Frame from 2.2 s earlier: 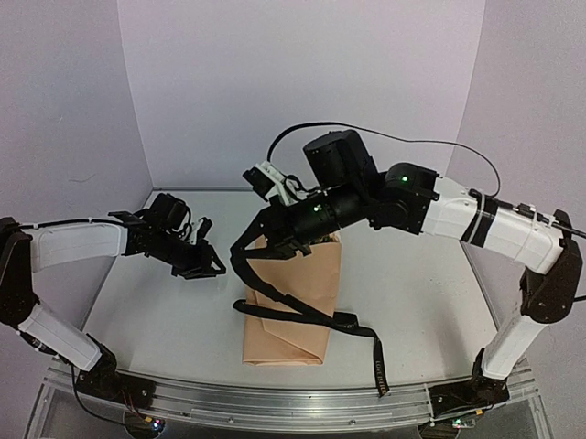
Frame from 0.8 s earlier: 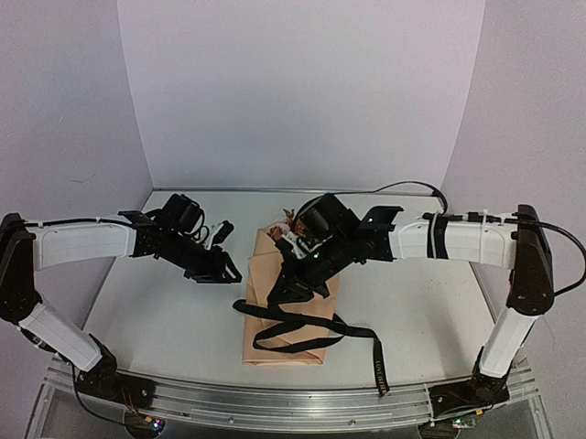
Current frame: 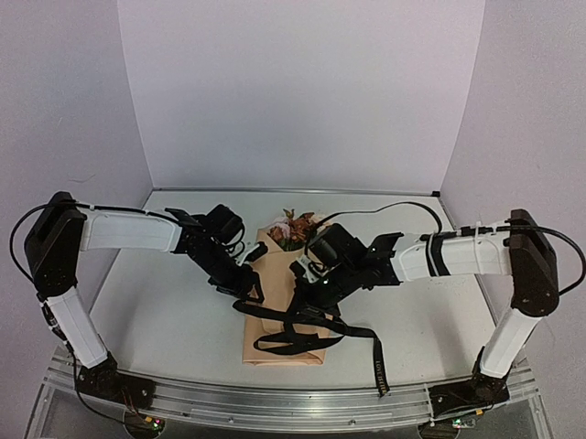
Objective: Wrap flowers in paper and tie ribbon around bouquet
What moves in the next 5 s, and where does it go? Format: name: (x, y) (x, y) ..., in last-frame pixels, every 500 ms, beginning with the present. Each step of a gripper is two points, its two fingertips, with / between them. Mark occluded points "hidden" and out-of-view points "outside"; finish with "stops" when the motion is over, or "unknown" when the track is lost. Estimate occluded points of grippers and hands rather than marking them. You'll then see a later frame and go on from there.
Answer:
left gripper: (263, 299)/(259, 303) (263, 309)/(255, 310) (261, 309)/(256, 311) (263, 301)/(258, 303) (264, 288)/(261, 291) (266, 277)/(263, 280) (266, 277)/(263, 279) (266, 276)/(263, 279) (266, 276)/(263, 279) (263, 279)/(260, 282) (259, 286)/(255, 290)
right gripper: (286, 315)/(289, 317) (281, 319)/(284, 322) (278, 323)/(282, 326) (274, 318)/(279, 322) (270, 305)/(274, 311) (265, 291)/(269, 299) (273, 302)/(281, 313) (288, 321)/(298, 333) (291, 326)/(298, 335) (274, 320)/(279, 326) (269, 312)/(274, 318)

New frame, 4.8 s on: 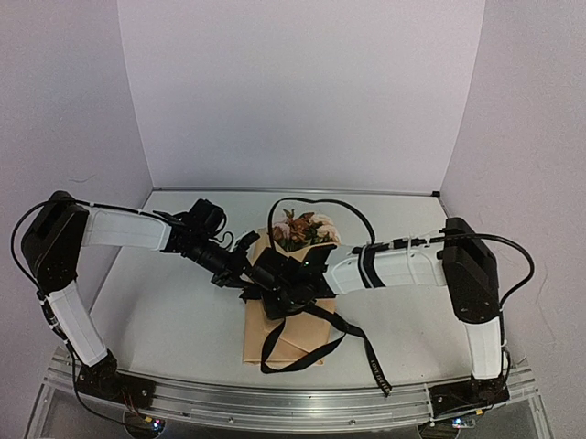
left gripper: (257, 284)/(255, 287) (262, 288)/(257, 296) (261, 297)/(256, 306) (259, 301)/(255, 308) (255, 304)/(251, 309) (252, 304)/(249, 308) (248, 293)/(246, 297) (244, 285)/(243, 288) (239, 283)/(237, 286) stops
right gripper: (266, 314)/(272, 319) (273, 310)/(278, 317) (272, 287)/(276, 297) (258, 291)/(264, 301) (251, 301)/(258, 311) (254, 298)/(261, 306) (253, 287)/(258, 294) (251, 284)/(256, 291) (248, 296)/(254, 304) (245, 295)/(250, 302) (245, 276)/(250, 281)

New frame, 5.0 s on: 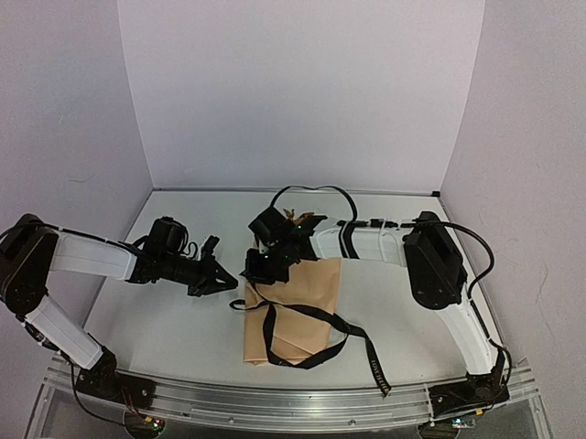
paper-wrapped flower bouquet: (291, 289) (291, 289) (291, 289) (291, 289) (291, 289) (291, 289) (291, 289) (291, 289) (294, 288) (293, 279) (292, 273)
black printed ribbon: (309, 331) (303, 321) (299, 316) (299, 316) (297, 313) (296, 312) (295, 312) (306, 298) (301, 296) (296, 291) (296, 293)
left gripper: (238, 284)/(236, 287) (246, 270)/(244, 274) (250, 262)/(248, 266) (243, 260)/(241, 264) (230, 256)/(228, 259) (221, 251)/(219, 254) (221, 251)/(219, 253) (213, 253)/(211, 256) (182, 264)/(180, 266) (162, 276)/(160, 279) (140, 284)/(139, 287)
right gripper: (245, 274)/(250, 280) (232, 249)/(236, 253) (229, 238)/(237, 246) (273, 239)/(292, 260) (339, 298)/(355, 320) (355, 312)/(356, 322) (345, 323)/(350, 333) (374, 294)/(375, 299) (387, 290)/(389, 294) (405, 290)/(409, 294) (429, 291)/(433, 296)

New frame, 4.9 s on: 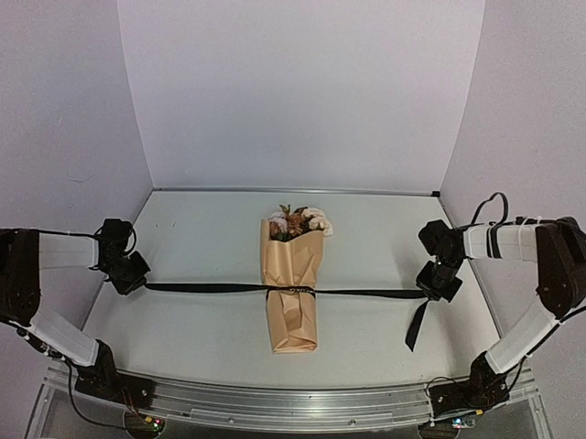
black printed ribbon: (295, 291) (298, 297) (292, 298) (287, 298) (284, 298) (284, 298) (284, 298) (284, 297) stops
left gripper: (146, 281)/(145, 284) (124, 294)/(122, 296) (143, 275)/(135, 288) (162, 256)/(149, 279) (192, 254)/(178, 284) (237, 277)/(228, 310) (248, 286)/(243, 310) (246, 290)/(243, 300) (240, 287)/(238, 290) (235, 281)/(233, 284) (231, 275)/(229, 278)
right gripper: (422, 291)/(426, 295) (450, 293)/(452, 297) (427, 284)/(436, 296) (405, 276)/(420, 295) (380, 275)/(397, 299) (352, 287)/(363, 310) (342, 293)/(348, 312) (340, 297)/(342, 306) (345, 299)/(346, 303) (351, 299)/(352, 303) (356, 299)/(358, 303)

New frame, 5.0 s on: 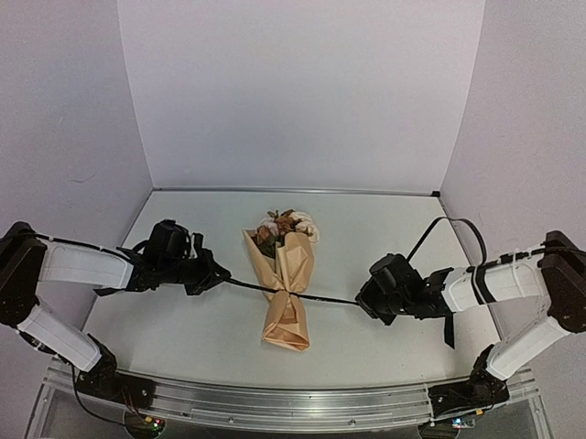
black printed ribbon: (285, 293) (296, 297) (307, 302) (314, 305) stops
left gripper: (231, 275)/(229, 278) (260, 281)/(258, 284) (290, 287)/(287, 290) (310, 289)/(307, 292) (308, 289)/(306, 292) (320, 300)/(317, 303) (327, 307)/(324, 311) (314, 297)/(311, 301) (295, 281)/(292, 284) (280, 272)/(277, 275) (286, 273)/(283, 276)
right gripper: (356, 299)/(358, 303) (345, 291)/(350, 296) (334, 282)/(341, 290) (325, 278)/(335, 287) (318, 277)/(330, 286) (325, 279)/(336, 288) (321, 282)/(334, 292) (313, 290)/(327, 299) (311, 302)/(322, 308) (303, 301)/(313, 309) (306, 297)/(313, 309)

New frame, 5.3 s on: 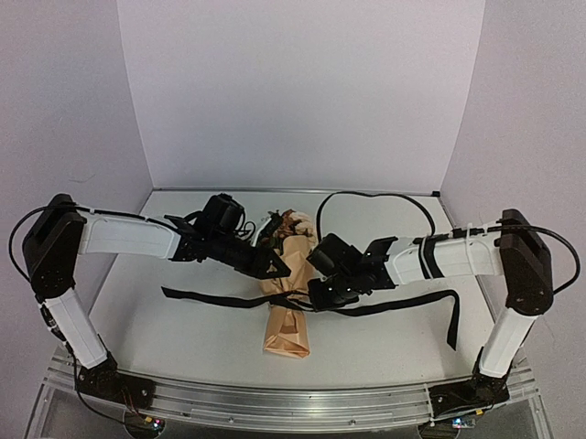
left gripper: (291, 273)/(288, 276) (288, 283)/(286, 286) (292, 277)/(290, 281) (296, 271)/(294, 276) (300, 283)/(297, 287) (297, 280)/(291, 289) (294, 277)/(285, 290) (292, 275)/(282, 290) (290, 276)/(281, 289) (289, 276)/(281, 287) (290, 273)/(284, 282)
right gripper: (309, 294)/(315, 309) (310, 293)/(316, 308) (310, 277)/(313, 292) (310, 262)/(311, 276) (309, 262)/(309, 275) (309, 261)/(309, 275) (308, 261)/(308, 275) (324, 267)/(329, 284) (354, 279)/(370, 299) (383, 291)/(410, 314) (382, 293)/(408, 319)

